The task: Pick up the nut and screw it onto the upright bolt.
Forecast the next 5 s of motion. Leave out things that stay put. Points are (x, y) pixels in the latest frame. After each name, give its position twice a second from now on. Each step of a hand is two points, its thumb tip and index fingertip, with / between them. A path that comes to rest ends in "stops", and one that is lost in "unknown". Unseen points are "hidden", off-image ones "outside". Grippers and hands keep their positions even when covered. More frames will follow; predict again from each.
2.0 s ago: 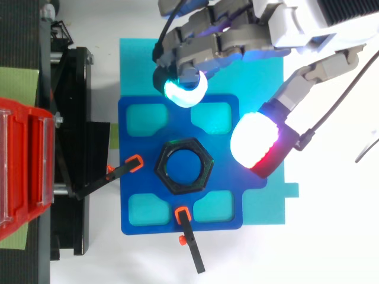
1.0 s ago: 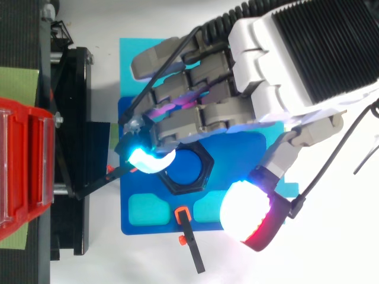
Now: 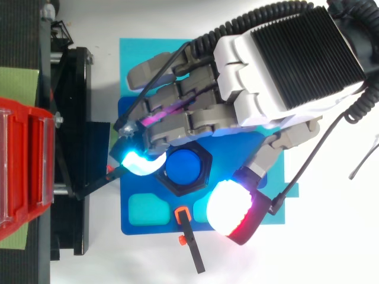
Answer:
five-fingered robot hand: (223, 218)/(144, 164) (223, 217)/(143, 162) (225, 205)/(145, 152) (226, 199)/(151, 147) (231, 186)/(160, 135) (238, 166)/(171, 116) (245, 147)/(182, 97) (238, 183)/(162, 130) (230, 218)/(145, 164) (229, 209)/(152, 156) (228, 200)/(158, 148)

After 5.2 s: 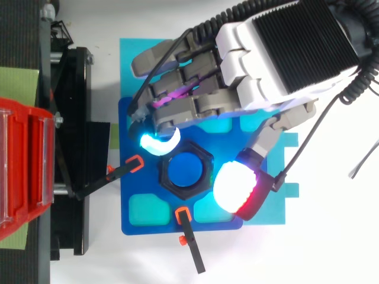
five-fingered robot hand: (228, 196)/(160, 145) (237, 169)/(186, 121) (243, 164)/(179, 115) (241, 186)/(150, 138) (223, 205)/(138, 160) (223, 199)/(145, 155) (226, 185)/(160, 140) (231, 165)/(178, 123) (233, 166)/(163, 123) (232, 173)/(154, 129) (229, 178)/(160, 133)

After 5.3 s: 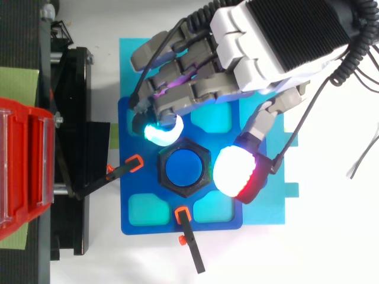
five-fingered robot hand: (228, 180)/(163, 135) (231, 171)/(170, 127) (236, 165)/(159, 123) (233, 192)/(147, 149) (224, 204)/(142, 160) (224, 204)/(141, 161) (227, 202)/(140, 157) (231, 195)/(148, 150) (234, 193)/(155, 145) (236, 184)/(171, 134) (239, 186)/(165, 138)

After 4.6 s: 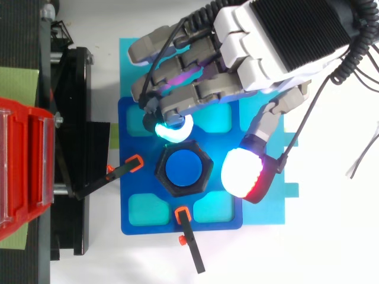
five-fingered robot hand: (236, 182)/(175, 132) (239, 188)/(163, 139) (243, 193)/(151, 147) (246, 202)/(140, 157) (250, 215)/(133, 172) (252, 211)/(133, 169) (253, 211)/(136, 170) (253, 211)/(139, 170) (250, 204)/(144, 164) (248, 196)/(148, 158) (248, 186)/(157, 149)

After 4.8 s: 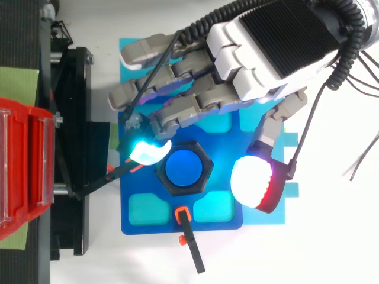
five-fingered robot hand: (246, 191)/(150, 154) (251, 179)/(167, 140) (257, 168)/(180, 128) (267, 167)/(176, 128) (267, 191)/(158, 155) (254, 216)/(148, 177) (250, 217)/(146, 179) (237, 209)/(138, 174) (235, 203)/(143, 167) (236, 194)/(151, 156) (240, 181)/(162, 140)

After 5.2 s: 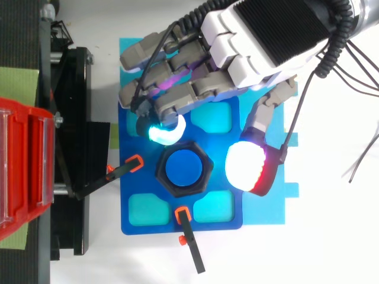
five-fingered robot hand: (241, 175)/(167, 134) (252, 160)/(175, 121) (258, 177)/(165, 143) (250, 207)/(138, 177) (238, 205)/(129, 179) (236, 199)/(136, 173) (238, 195)/(142, 168) (239, 190)/(144, 162) (242, 187)/(151, 157) (242, 185)/(158, 152) (244, 173)/(166, 137)

